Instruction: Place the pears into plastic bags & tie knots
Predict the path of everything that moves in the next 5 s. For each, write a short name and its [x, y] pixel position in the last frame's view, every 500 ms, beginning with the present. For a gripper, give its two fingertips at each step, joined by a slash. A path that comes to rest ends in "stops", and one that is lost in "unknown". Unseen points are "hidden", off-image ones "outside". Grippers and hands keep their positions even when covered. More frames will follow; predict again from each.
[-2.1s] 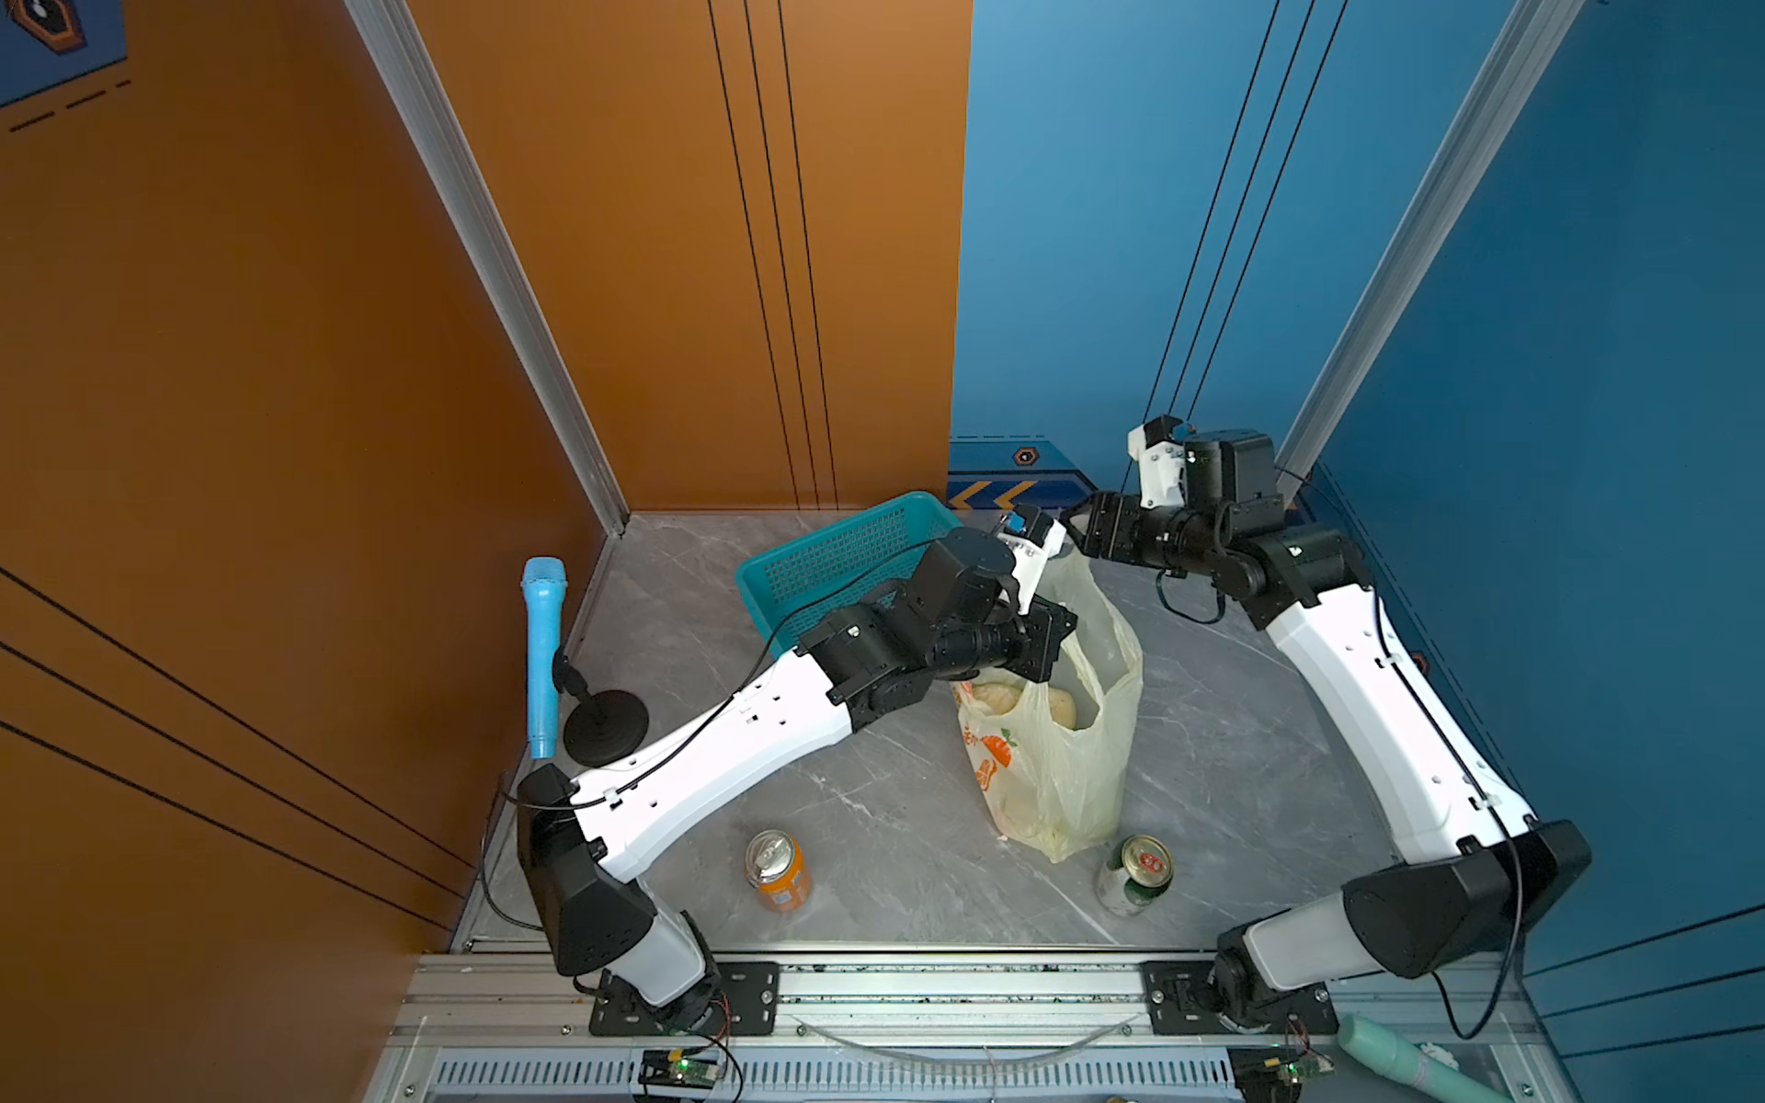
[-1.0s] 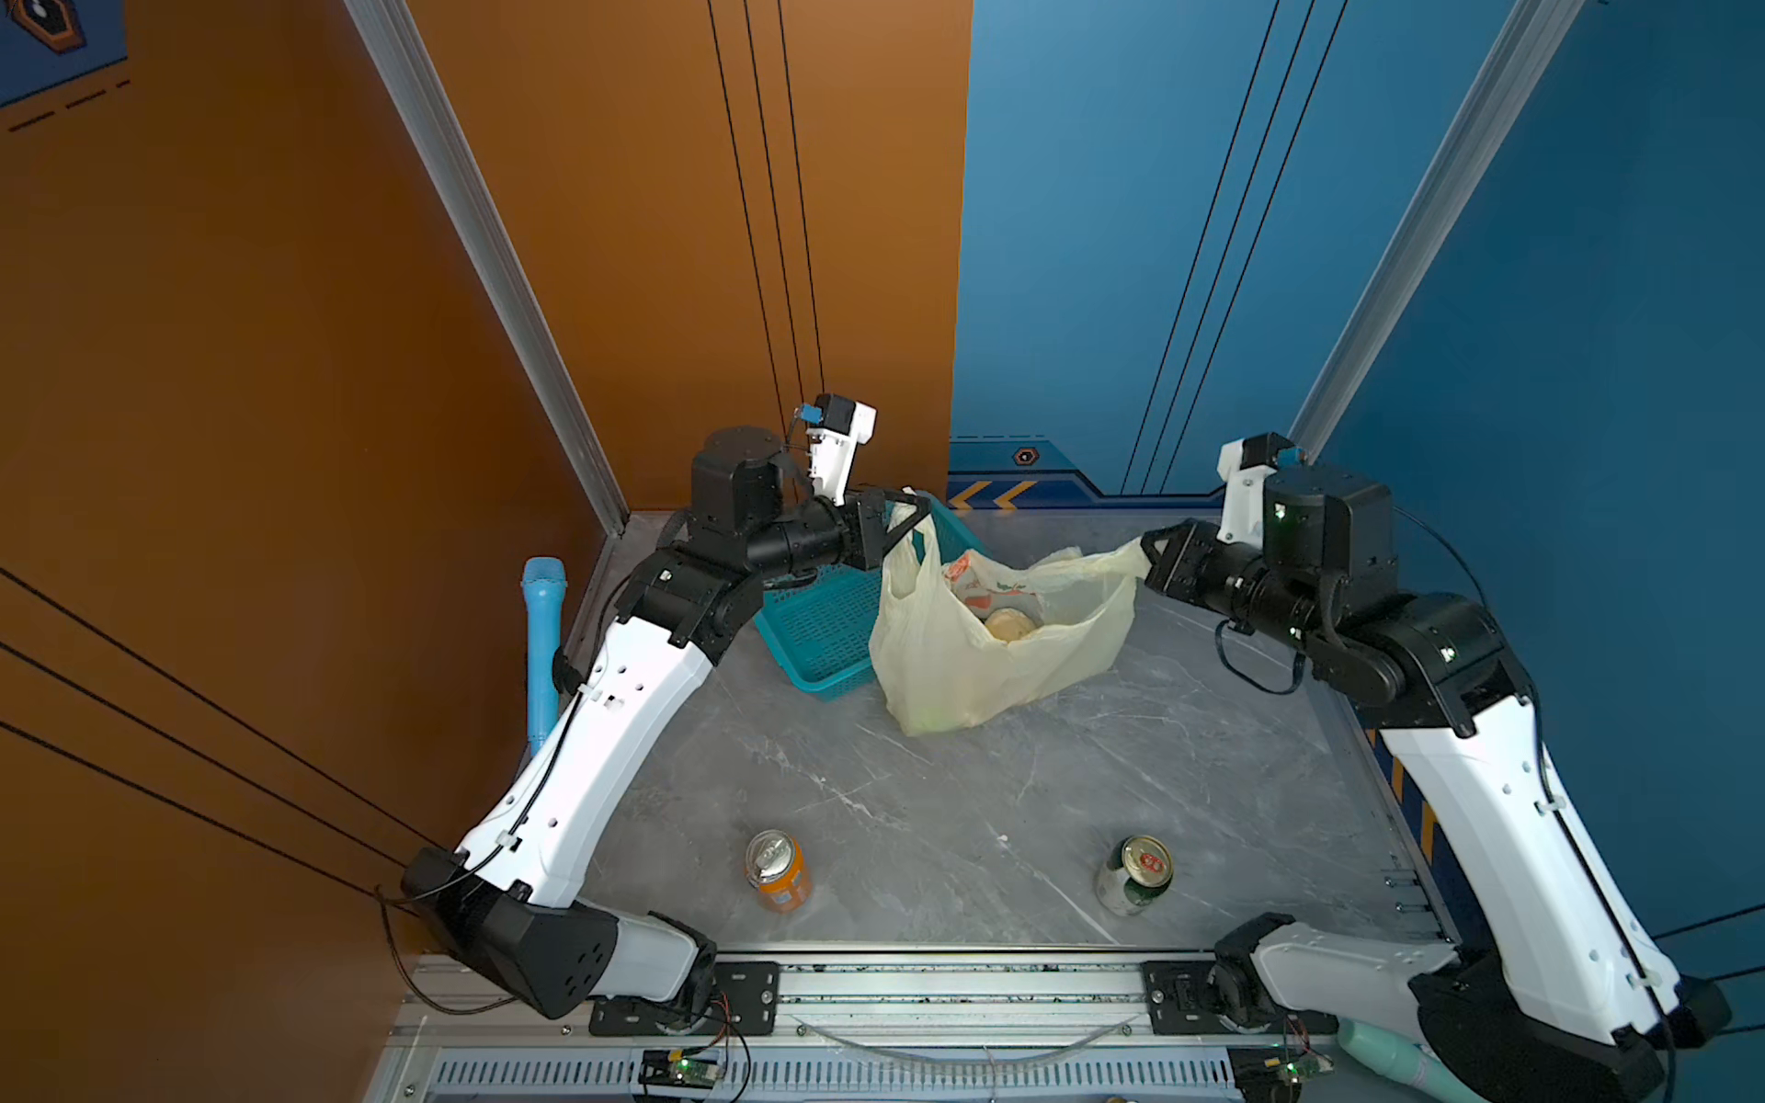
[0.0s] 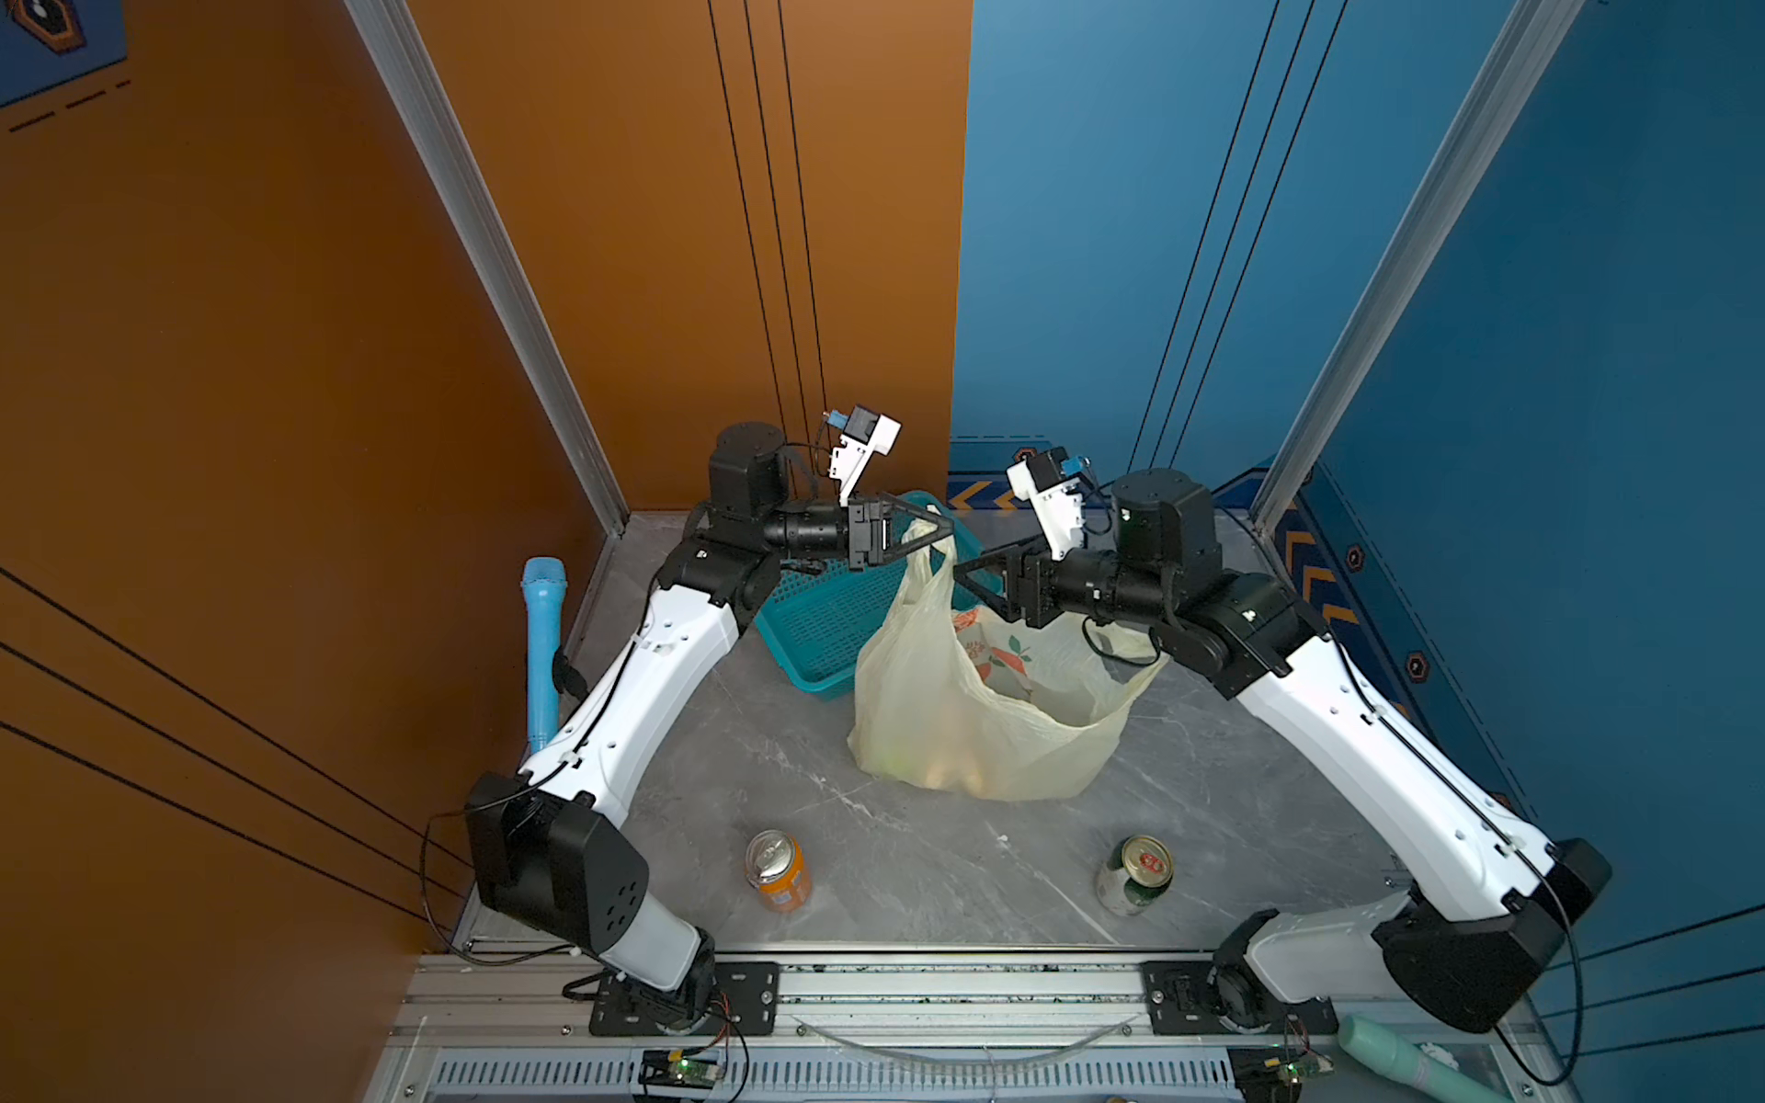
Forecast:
robot's left gripper: [952, 528]/[952, 528] [941, 518]/[949, 525] [871, 557]/[898, 587] [928, 611]/[948, 640] [935, 621]/[944, 634] [934, 624]/[943, 638] [883, 558]/[926, 612] [916, 566]/[932, 587] [927, 594]/[929, 598] [909, 582]/[910, 583] [901, 577]/[901, 578]
robot's right gripper: [957, 571]/[984, 558] [938, 566]/[939, 566] [946, 570]/[947, 569] [945, 590]/[958, 580] [943, 547]/[968, 539] [926, 539]/[926, 539] [919, 549]/[920, 548] [912, 561]/[913, 560] [918, 556]/[920, 556] [1071, 543]/[1111, 530] [1110, 656]/[1146, 653]

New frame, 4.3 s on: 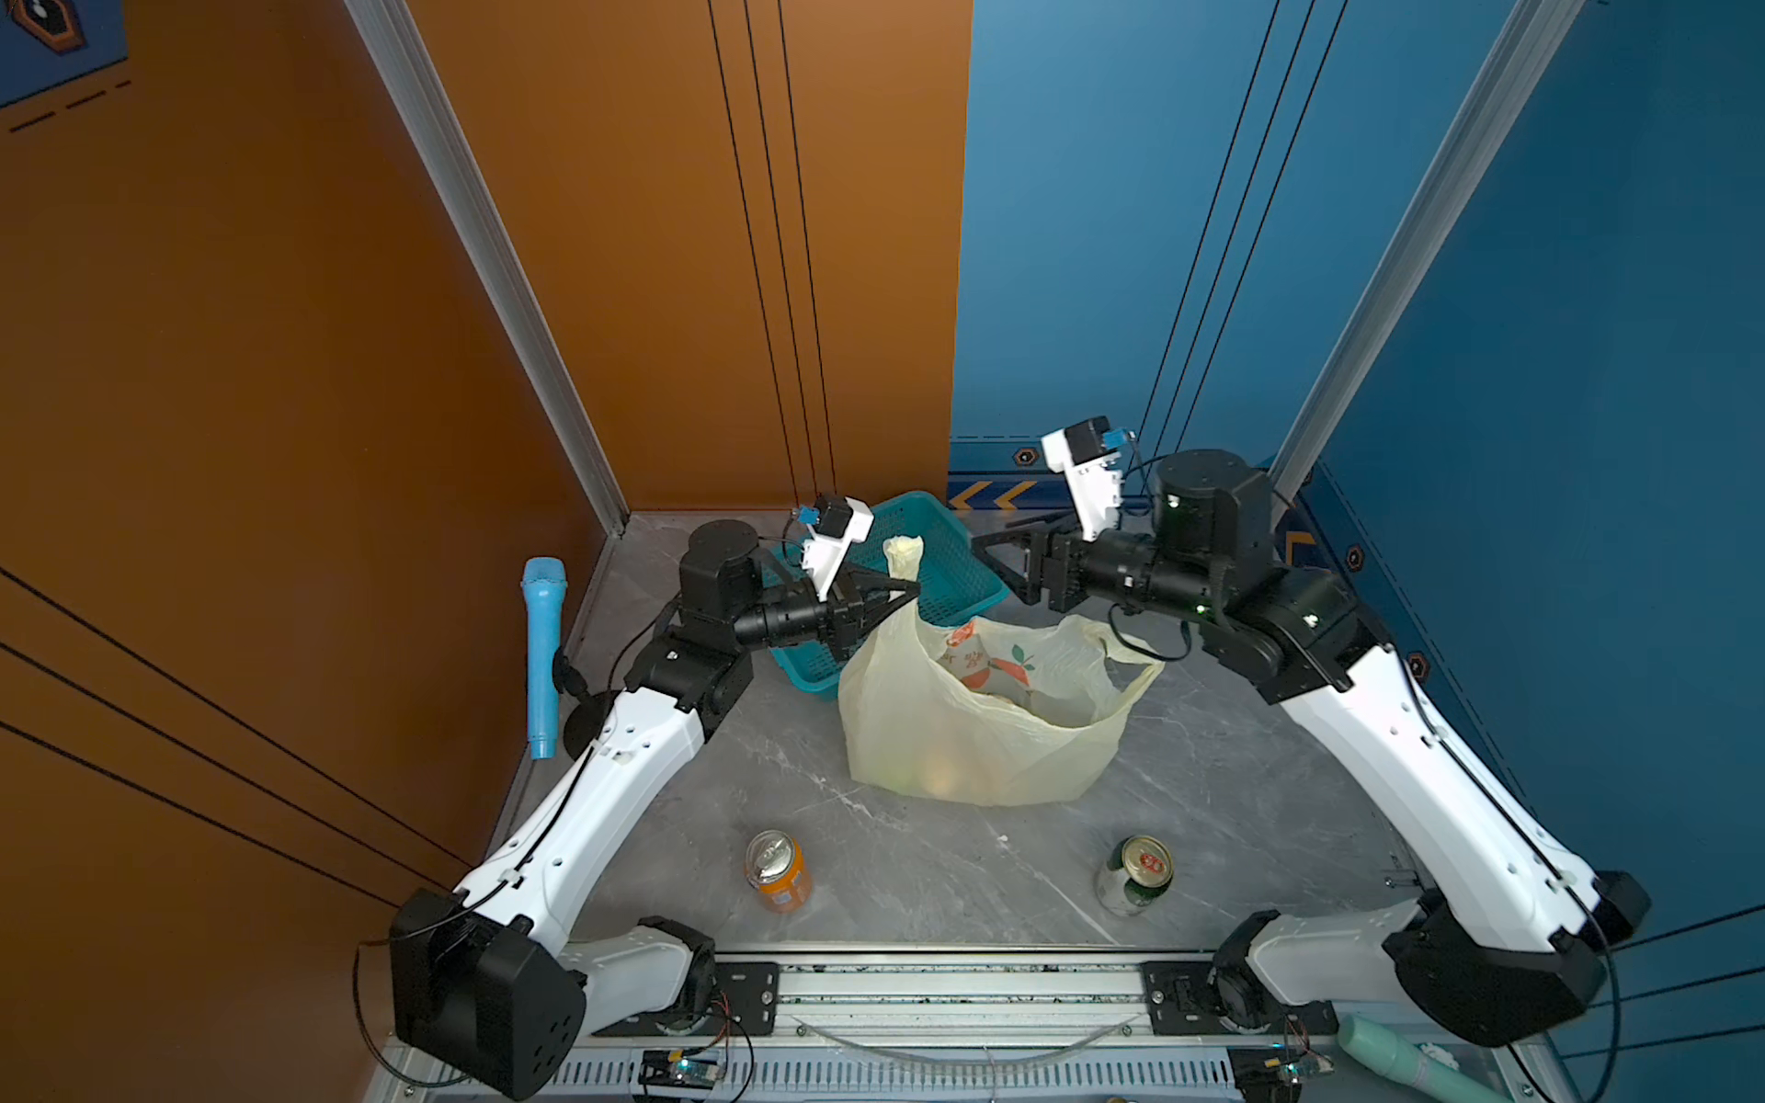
pale yellow plastic bag: [982, 700] [974, 698] [960, 695] [957, 695] [952, 689] [966, 687] [912, 687] [910, 687] [905, 685] [918, 693] [966, 709]
yellow pear: hidden hidden [996, 711] [993, 711] [987, 711] [1012, 711] [935, 709] [935, 709] [935, 706] hidden [988, 711]
robot's left gripper: [916, 587]/[917, 588] [903, 579]/[904, 580] [901, 576]/[901, 577] [901, 573]/[902, 574] [901, 571]/[902, 572] [875, 570]/[876, 570] [872, 569]/[872, 570] [872, 566]/[873, 567] [879, 567]/[880, 568] [922, 590]/[922, 590] [953, 625]/[954, 626]
robot's right gripper: [974, 545]/[1006, 531] [1127, 638]/[1166, 629] [1062, 653]/[1084, 659] [1028, 631]/[1047, 642] [1018, 584]/[1024, 594] [1039, 553]/[1049, 566] [1084, 608]/[1112, 599] [1001, 689]/[1016, 624] [990, 632]/[998, 582] [1002, 615]/[1002, 614] [1028, 641]/[1030, 626]

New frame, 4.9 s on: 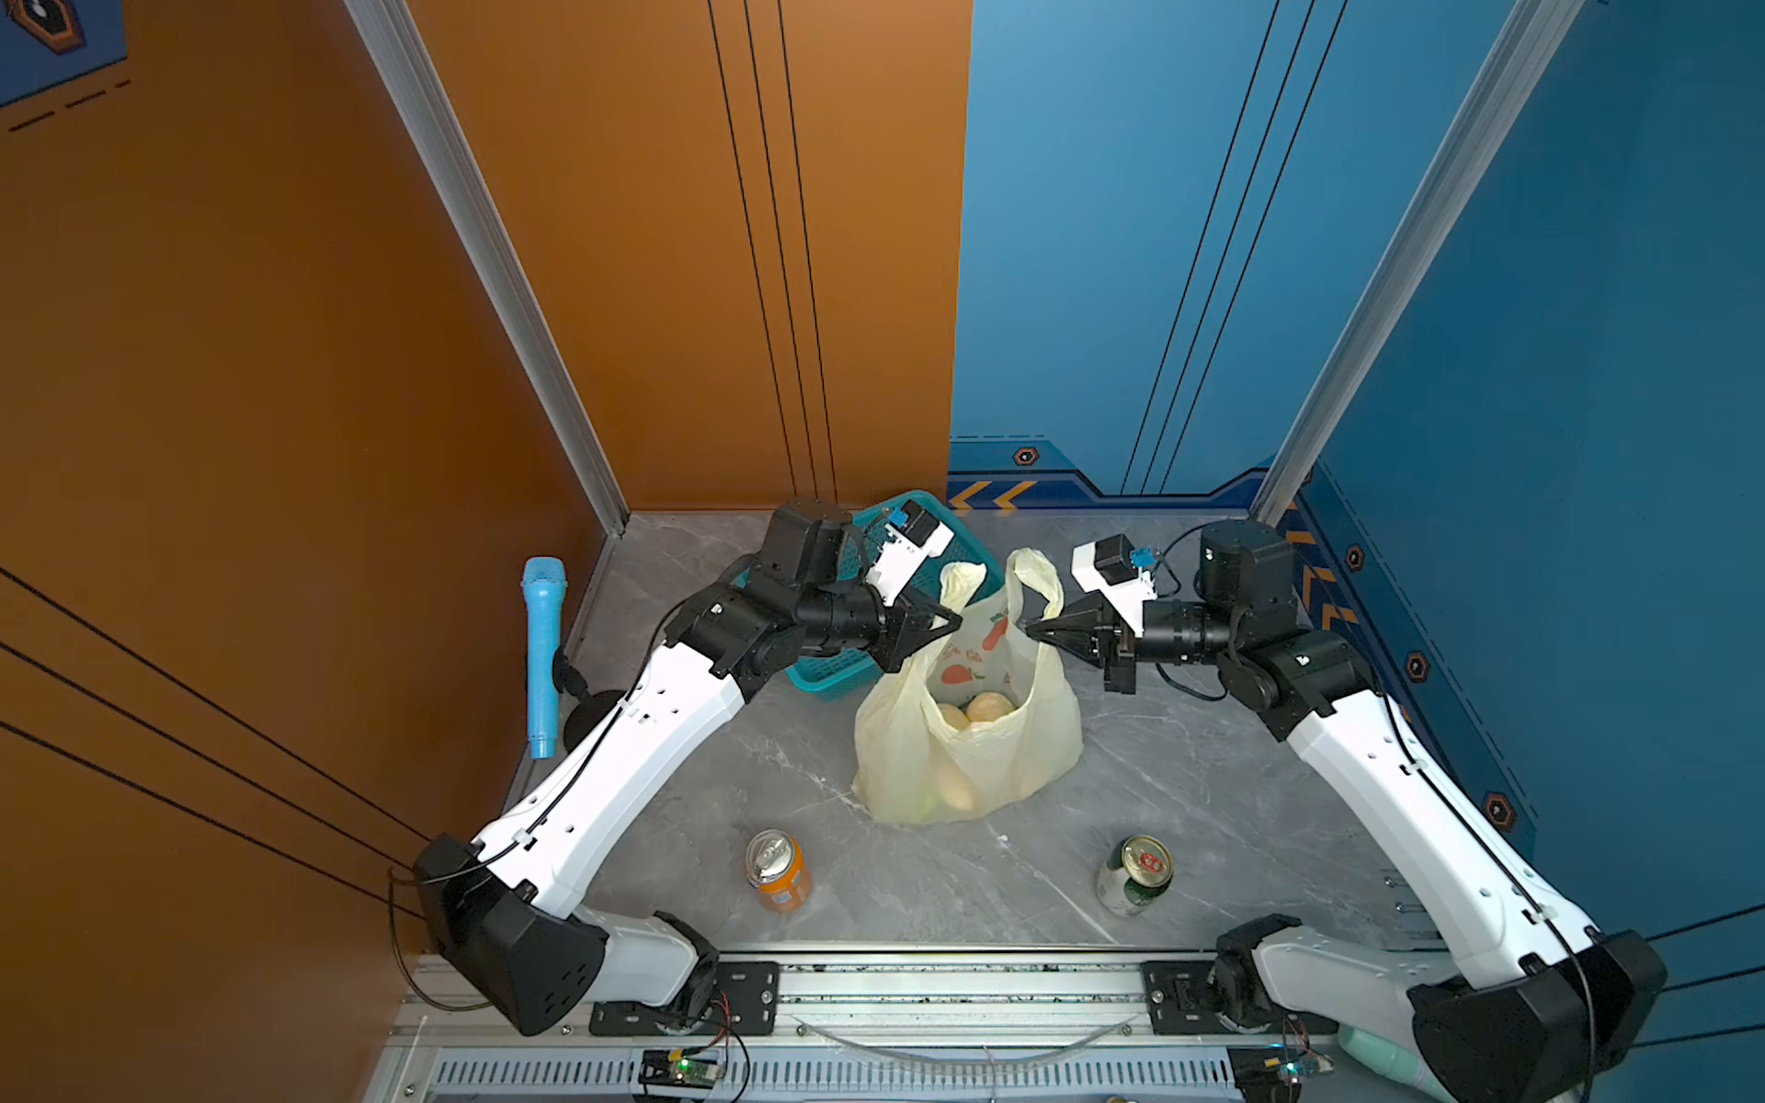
robot's left gripper: [957, 621]/[958, 622] [935, 620]/[936, 621] [932, 613]/[933, 614] [935, 609]/[936, 610] [958, 611]/[959, 612] [898, 619]/[926, 645] [879, 648]/[907, 678] [896, 638]/[927, 678] [923, 632]/[936, 649] [913, 604]/[943, 639] [900, 597]/[938, 636]
robot's right gripper: [1028, 630]/[1028, 627] [1050, 645]/[1069, 599] [1067, 642]/[1099, 590] [1008, 588]/[1019, 574] [989, 625]/[990, 623] [965, 665]/[965, 663] [959, 682]/[959, 680] [930, 691]/[930, 690] [934, 682]/[934, 680] [974, 656]/[974, 654] [953, 655]/[953, 654]

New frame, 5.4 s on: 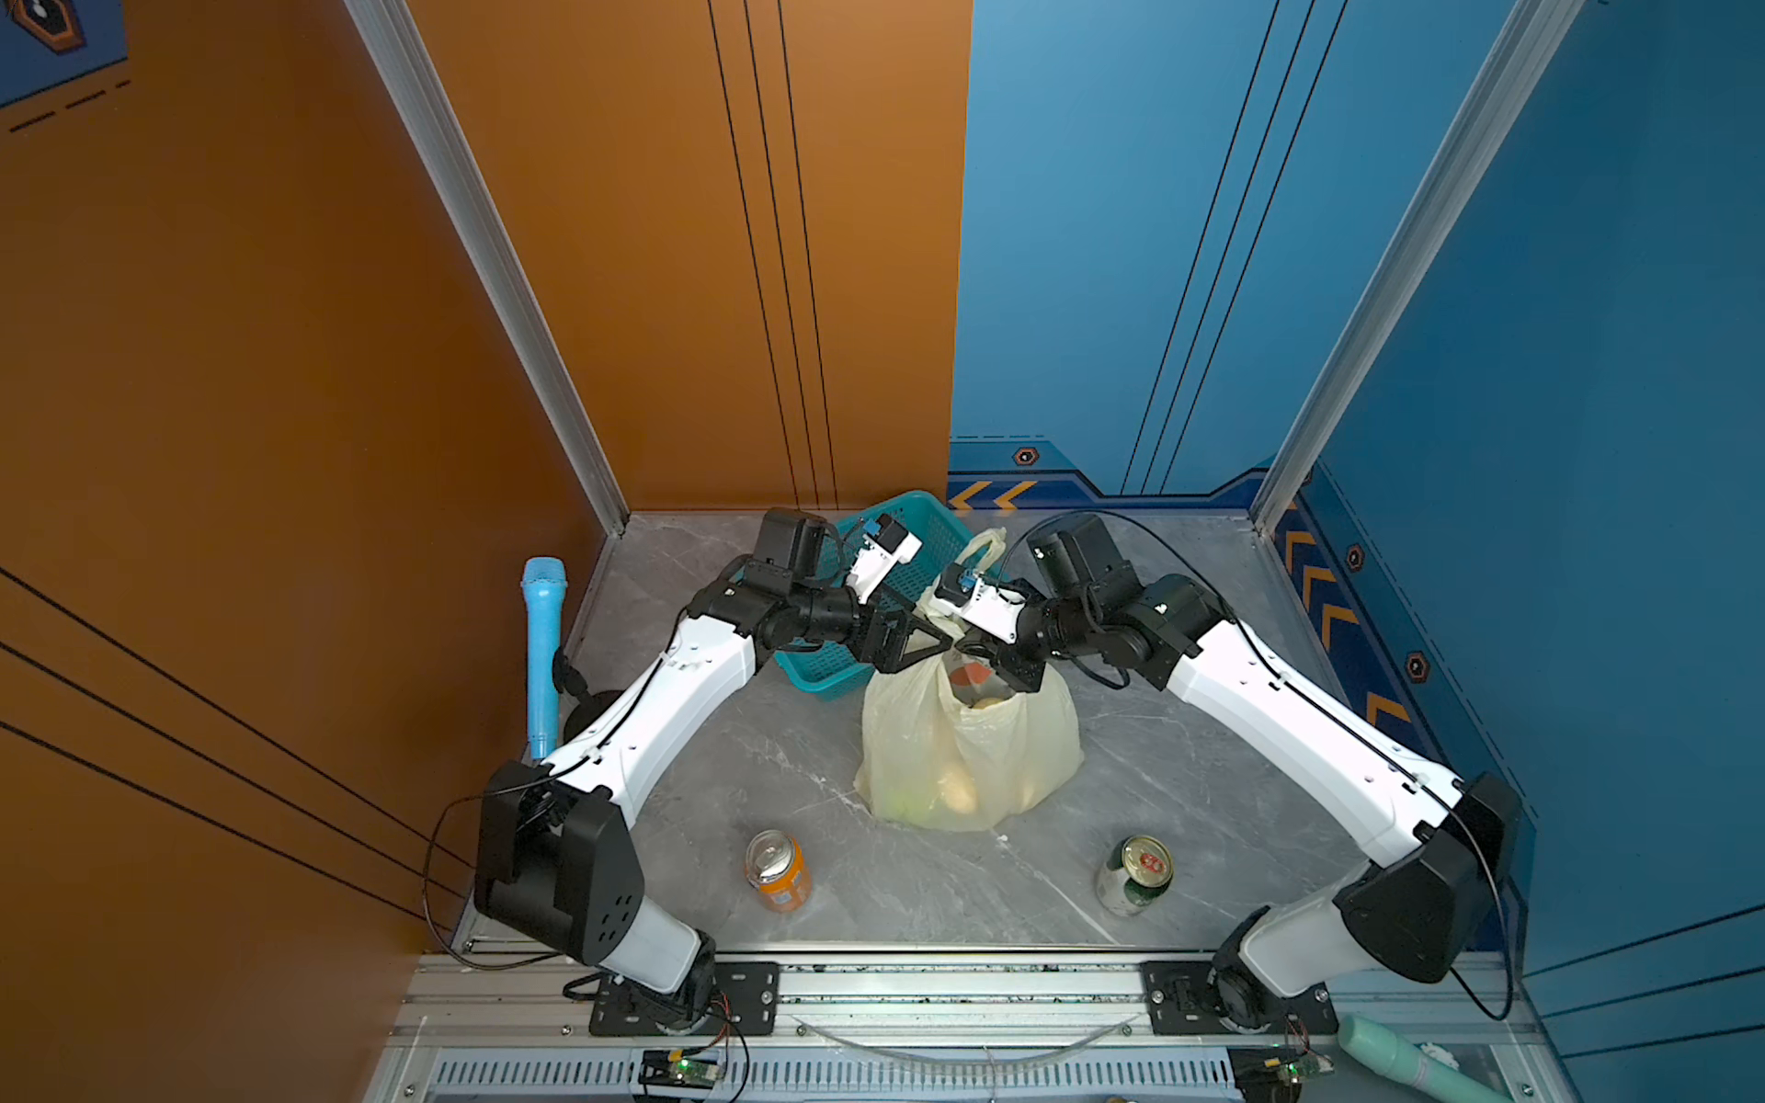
robot's left gripper: [917, 611]/[950, 644] [946, 601]/[970, 636] [933, 611]/[956, 652] [934, 632]/[938, 638] [933, 633]/[934, 634] [931, 630]/[933, 633] [924, 628]/[925, 629] [924, 633]/[925, 634] [923, 637]/[923, 637] [931, 648]/[931, 649] [943, 661]/[943, 662]
robot's right gripper: [960, 646]/[961, 645] [994, 638]/[995, 636] [954, 652]/[954, 650] [945, 667]/[946, 654] [950, 572]/[975, 539] [929, 545]/[930, 545] [1002, 575]/[1004, 574] [992, 721]/[994, 721] [925, 745]/[927, 745] [938, 719]/[940, 719] [929, 698]/[930, 698]

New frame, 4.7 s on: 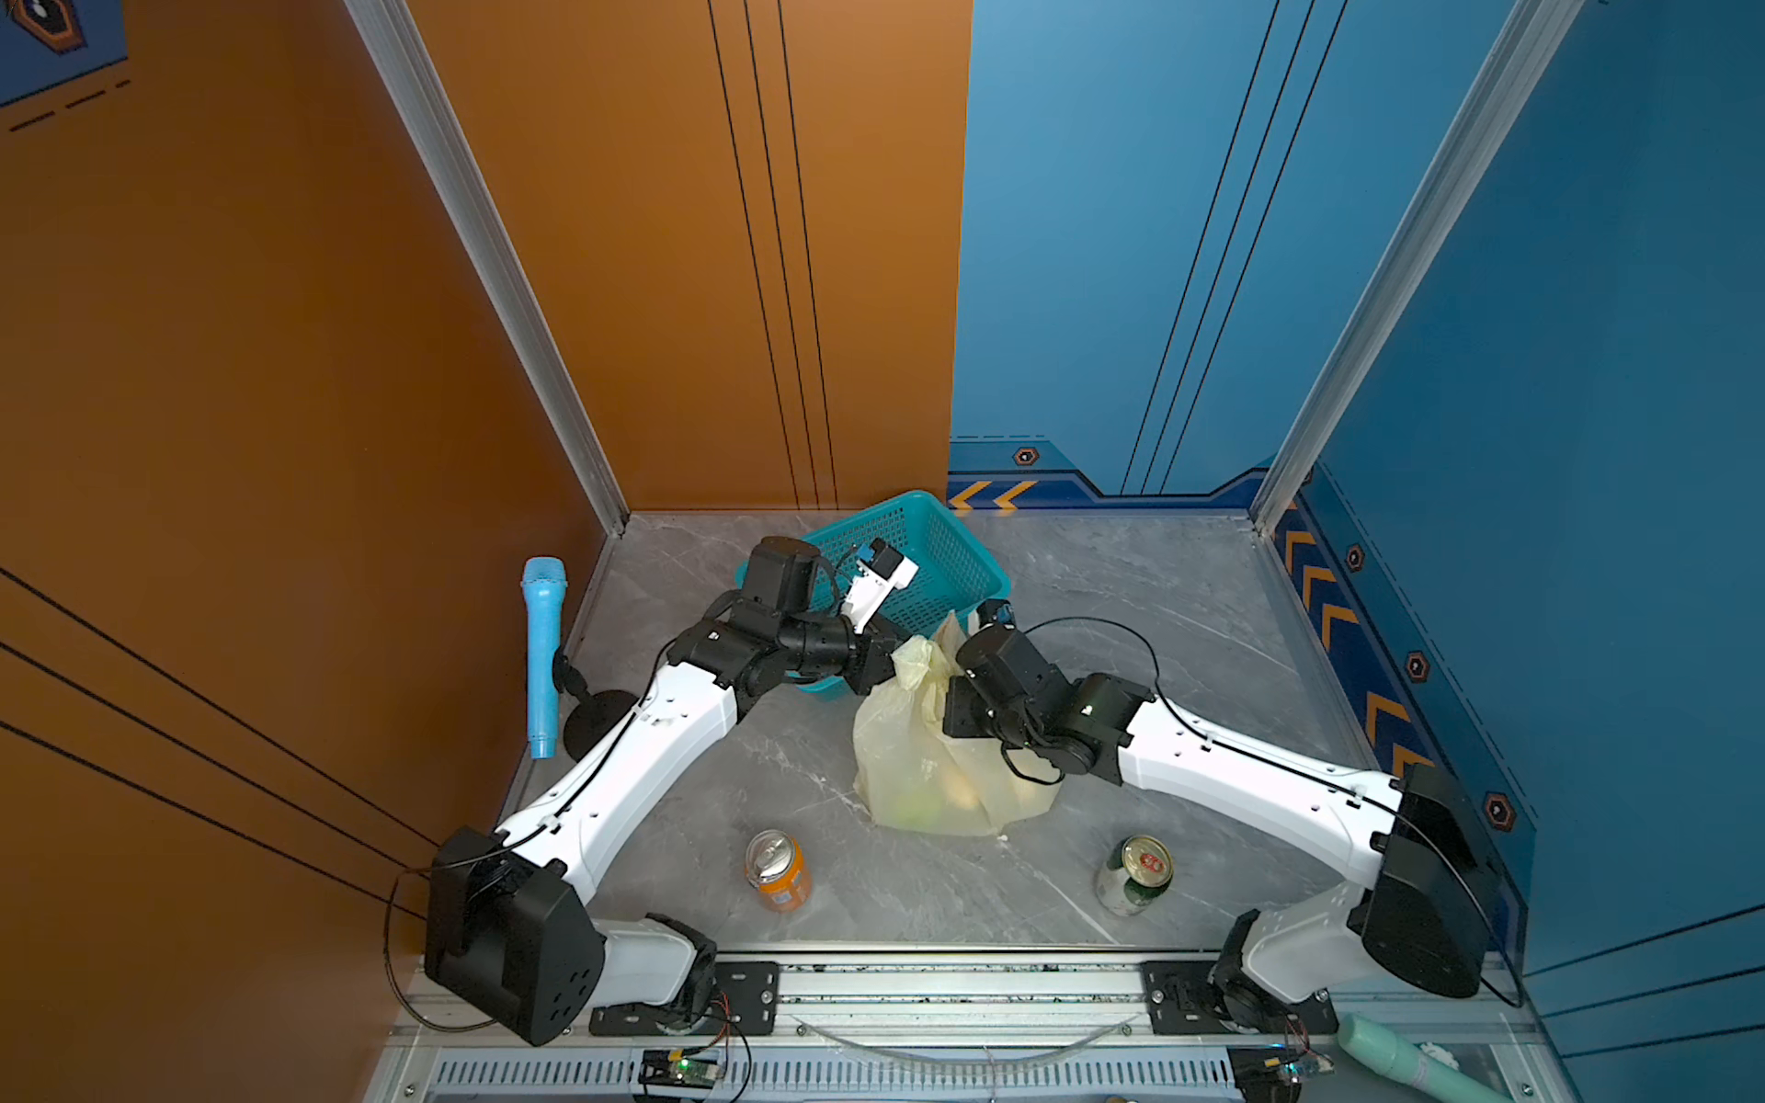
pale yellow plastic bag: [949, 736] [946, 742] [899, 720] [957, 725] [968, 767] [965, 778] [954, 780] [946, 780] [943, 776] [899, 752] [902, 745]
robot's left gripper: [933, 653]/[934, 654] [944, 662]/[944, 663] [959, 668]/[960, 669] [990, 665]/[991, 666] [944, 680]/[946, 680] [965, 702]/[967, 703] [916, 671]/[973, 697] [849, 704]/[861, 705] [900, 735]/[901, 735] [889, 721]/[890, 721] [838, 718]/[839, 718]
robot's right gripper: [953, 695]/[955, 695] [920, 694]/[921, 694] [905, 659]/[906, 658] [966, 646]/[967, 645] [967, 722]/[968, 721] [926, 691]/[927, 690] [906, 705]/[907, 705] [921, 738]/[922, 737] [886, 740]/[887, 739] [854, 664]/[855, 664] [864, 647]/[865, 647]

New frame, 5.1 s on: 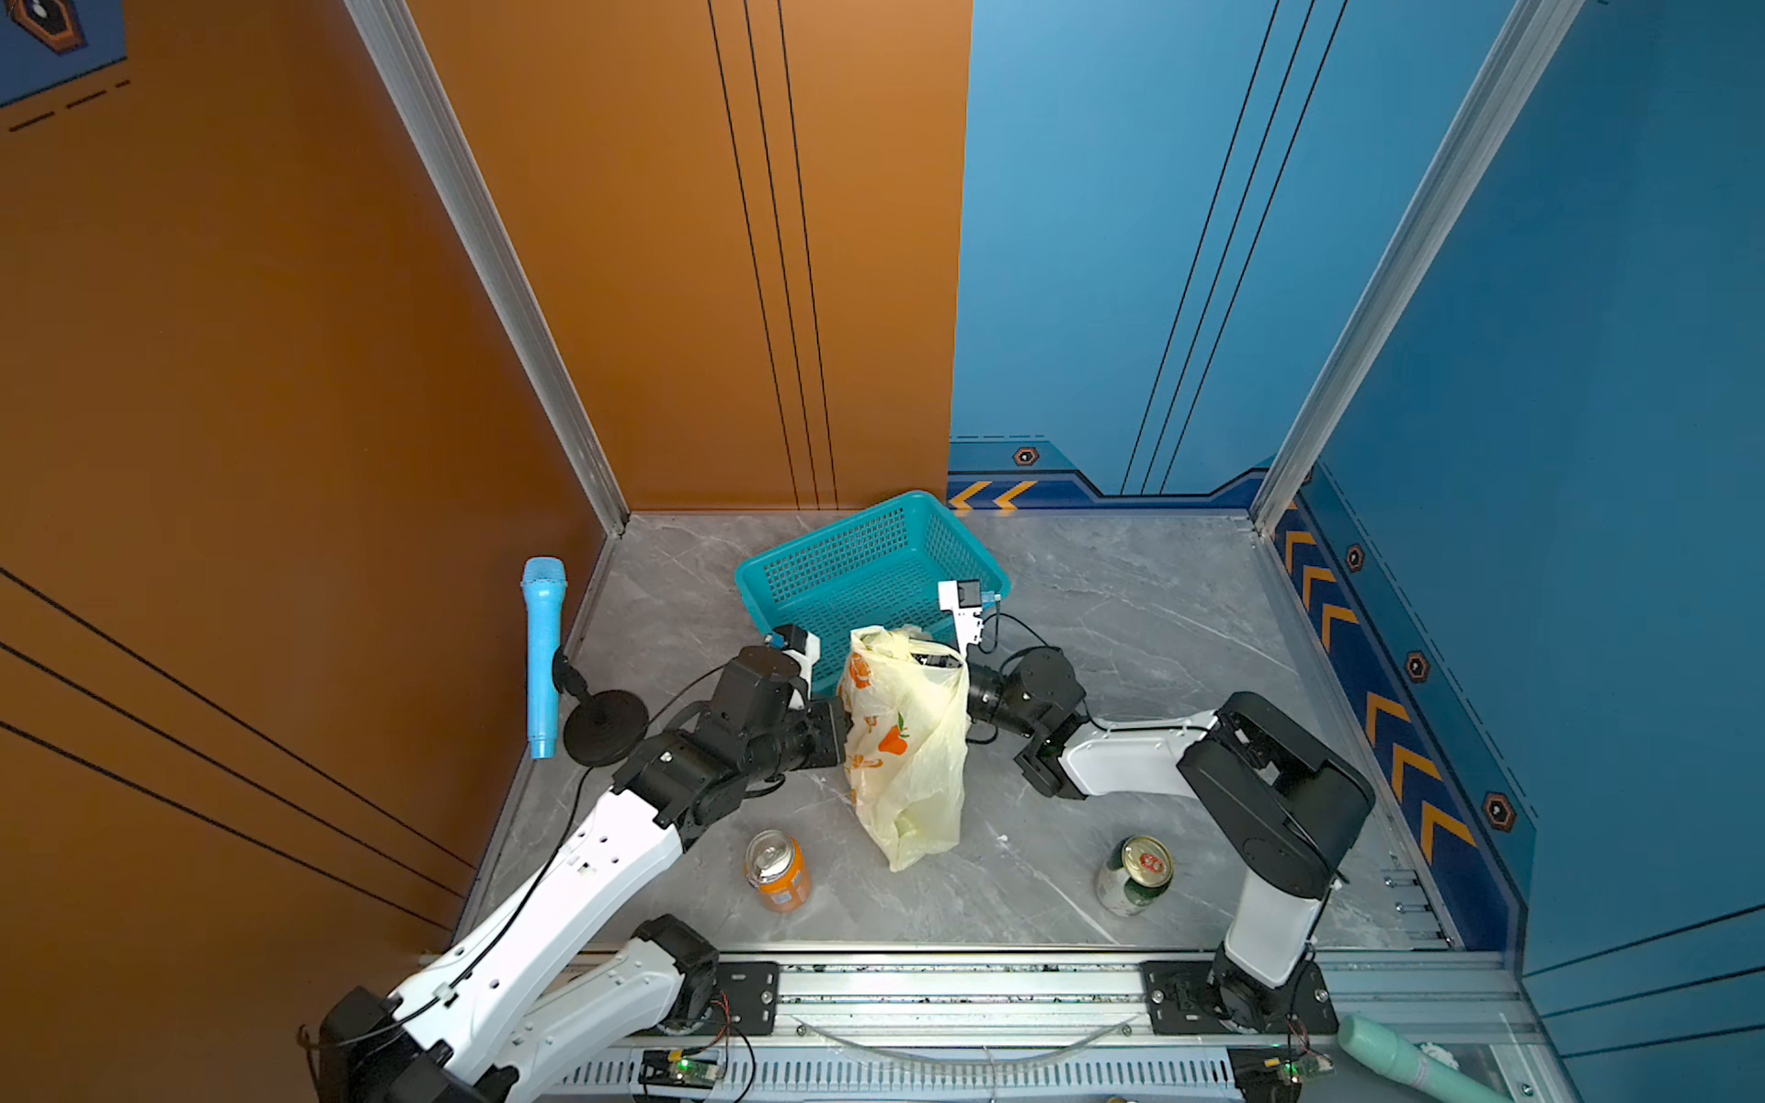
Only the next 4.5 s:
pale yellow plastic bag: [905, 745] [918, 752] [924, 761] [931, 768] [934, 774] [931, 777] stops
robot's left gripper: [851, 721]/[852, 721] [889, 733]/[891, 733] [859, 672]/[890, 670] [864, 668]/[898, 663] [899, 677]/[900, 677] [910, 677]/[926, 678] [880, 681]/[897, 682] [906, 676]/[945, 684] [864, 647]/[904, 653] [901, 670]/[916, 670]
robot's right gripper: [864, 648]/[864, 648] [875, 654]/[875, 653] [888, 672]/[888, 671] [907, 677]/[907, 677] [912, 682]/[912, 681] [902, 684]/[903, 684] [911, 691]/[911, 691] [894, 687]/[894, 686] [896, 663]/[896, 663] [897, 665]/[897, 664]

